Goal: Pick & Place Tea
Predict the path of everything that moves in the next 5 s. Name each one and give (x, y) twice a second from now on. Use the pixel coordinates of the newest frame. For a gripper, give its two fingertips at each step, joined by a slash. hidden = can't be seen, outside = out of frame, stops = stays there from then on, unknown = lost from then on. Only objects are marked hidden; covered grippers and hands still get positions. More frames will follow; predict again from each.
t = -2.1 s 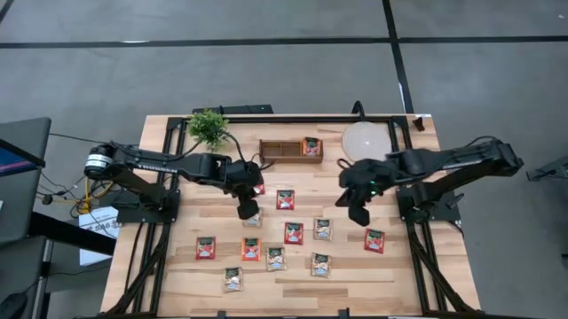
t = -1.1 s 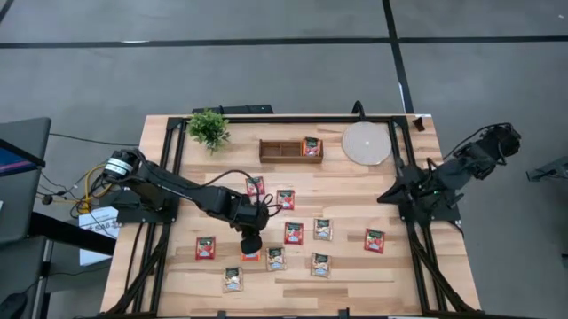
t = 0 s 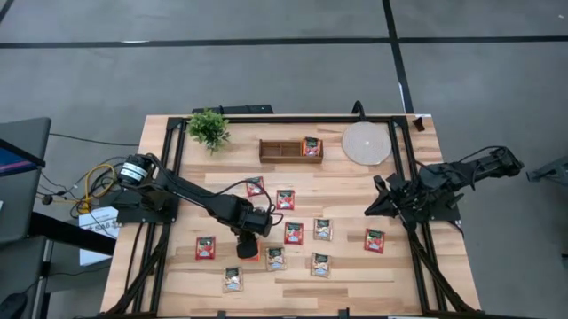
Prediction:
orange tea packet: (251, 249) (251, 249) (251, 249) (252, 247) hidden hidden (307, 192) (312, 177) (312, 174) stops
robot's left gripper: (249, 232)/(250, 239) (251, 233)/(251, 240) (251, 235)/(251, 242) (250, 237)/(251, 241) (249, 239)/(249, 239) (276, 221)/(276, 221) (304, 186)/(304, 186) (305, 171)/(305, 171) stops
robot's right gripper: (365, 215)/(365, 215) (365, 215)/(365, 215) (365, 215)/(365, 215) (365, 215)/(365, 215) (365, 215)/(365, 215) (358, 202)/(358, 202) (336, 187)/(336, 183) (319, 173)/(319, 168) (311, 168)/(311, 163) stops

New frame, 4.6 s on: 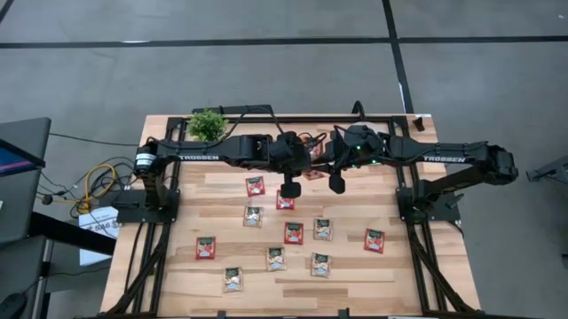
orange tea packet: (313, 173) (314, 172) (314, 172) (315, 168) (310, 149) (307, 140) (309, 142) (311, 140) (311, 142) stops
robot's left gripper: (306, 168)/(306, 168) (307, 168)/(307, 168) (308, 169)/(308, 169) (295, 159)/(297, 166) (265, 164)/(266, 171) (252, 159)/(254, 165) (246, 160)/(248, 166) stops
robot's right gripper: (311, 168)/(311, 165) (311, 167)/(311, 167) (312, 167)/(312, 167) (313, 163)/(313, 163) (314, 135)/(314, 135) (309, 131)/(309, 131) (313, 133)/(313, 133) stops

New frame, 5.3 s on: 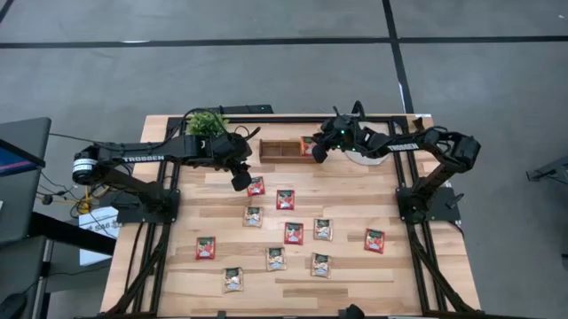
robot's left gripper: (248, 160)/(250, 166) (248, 160)/(250, 166) (247, 160)/(250, 166) (246, 167)/(249, 172) (247, 172)/(250, 178) stops
robot's right gripper: (311, 138)/(313, 136) (310, 134)/(313, 132) (312, 154)/(313, 152) (350, 180)/(350, 179) (382, 206)/(382, 205) (383, 226)/(386, 220) (381, 232)/(384, 226) (377, 232)/(380, 224) (383, 234)/(387, 226) (384, 232)/(386, 228) (384, 229)/(384, 229)

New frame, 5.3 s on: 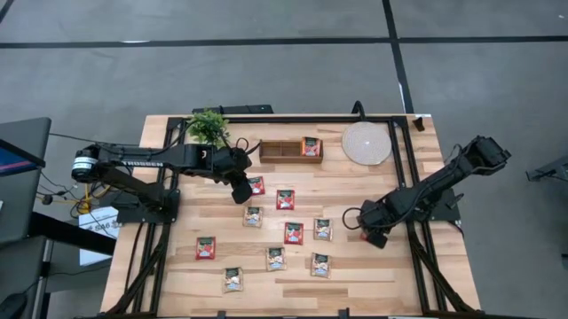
red tea packet: (370, 233) hidden hidden (328, 179) (311, 175) (306, 173) (300, 171) (299, 172) (298, 174) (297, 176) (296, 171)
robot's left gripper: (247, 175)/(250, 181) (254, 182)/(257, 188) (266, 178)/(268, 184) (284, 170)/(285, 177) (296, 164)/(298, 171) (296, 164)/(297, 172) (295, 167)/(296, 174) (297, 167)/(298, 174) (298, 167)/(299, 171) (297, 168)/(297, 168) (295, 165)/(295, 165)
robot's right gripper: (381, 227)/(381, 227) (373, 219)/(373, 219) (357, 195)/(357, 195) (339, 173)/(339, 173) (318, 173)/(318, 173) (311, 172)/(311, 172) stops

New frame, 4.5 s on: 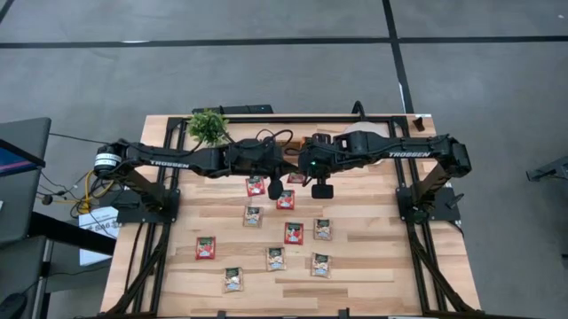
red tea packet: (297, 176) (296, 171) (294, 139) (292, 138) (293, 141) stops
robot's left gripper: (297, 168)/(297, 168) (295, 165)/(295, 165) (293, 135)/(293, 135) (291, 133)/(291, 133) (291, 134)/(291, 134) (292, 136)/(292, 136) (293, 136)/(293, 136) (293, 136)/(293, 138) (289, 133)/(292, 137) (255, 166)/(258, 171) (253, 172)/(255, 178)
robot's right gripper: (309, 170)/(309, 170) (312, 170)/(312, 167) (337, 168)/(337, 163) (339, 169)/(340, 164) (338, 169)/(339, 164) stops

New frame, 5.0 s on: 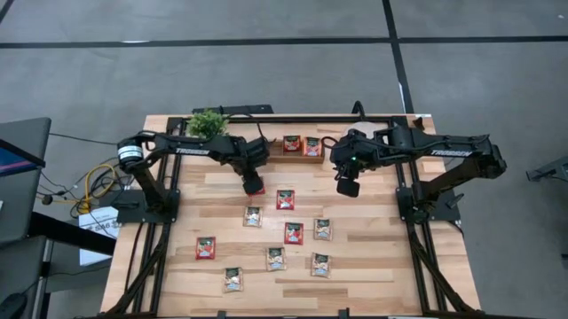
red tea packet: (256, 186) (256, 186) (255, 186) (255, 182) (259, 176) (270, 169) (281, 163) (287, 160) stops
robot's left gripper: (253, 172)/(255, 178) (254, 174)/(256, 180) (253, 178)/(254, 184) (253, 177)/(253, 179) (255, 169)/(255, 170) (272, 156)/(273, 157) (276, 157)/(276, 158) (282, 154)/(283, 155) stops
robot's right gripper: (334, 169)/(335, 165) (333, 169)/(334, 164) (333, 169)/(334, 164) (333, 169)/(334, 164) (327, 168)/(328, 164) (301, 173)/(301, 167) (290, 162)/(292, 151) (287, 158)/(289, 149) (286, 155)/(287, 150) stops

